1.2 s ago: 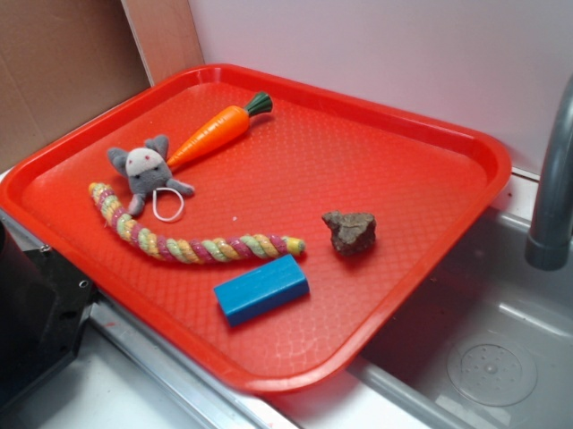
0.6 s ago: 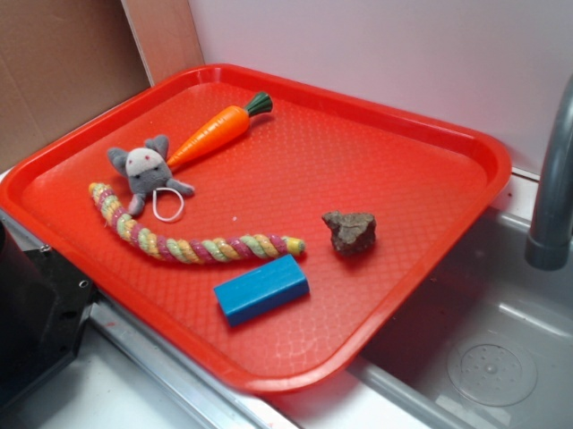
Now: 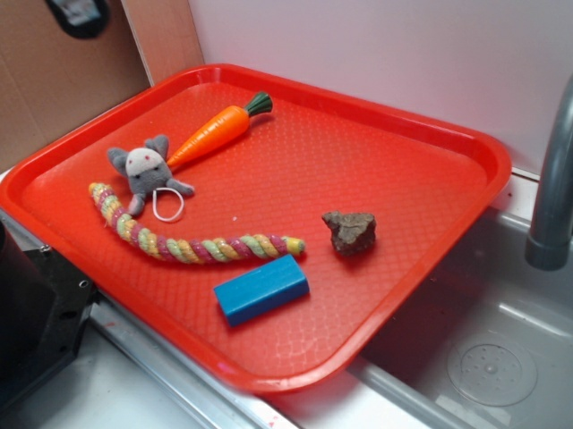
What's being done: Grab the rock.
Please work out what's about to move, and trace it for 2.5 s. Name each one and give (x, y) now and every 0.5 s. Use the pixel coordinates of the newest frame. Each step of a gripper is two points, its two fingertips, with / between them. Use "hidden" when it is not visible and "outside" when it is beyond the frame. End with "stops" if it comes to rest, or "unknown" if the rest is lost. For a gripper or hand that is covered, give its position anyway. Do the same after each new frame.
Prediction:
brown rock: (351, 231) (351, 231) (351, 231) (350, 229) (343, 214) (336, 199)
robot's right gripper: outside/(106, 22) (226, 55)/(241, 105) (301, 154)/(317, 214) (320, 212)/(338, 274) (346, 225)/(364, 278) (323, 209)/(339, 252)

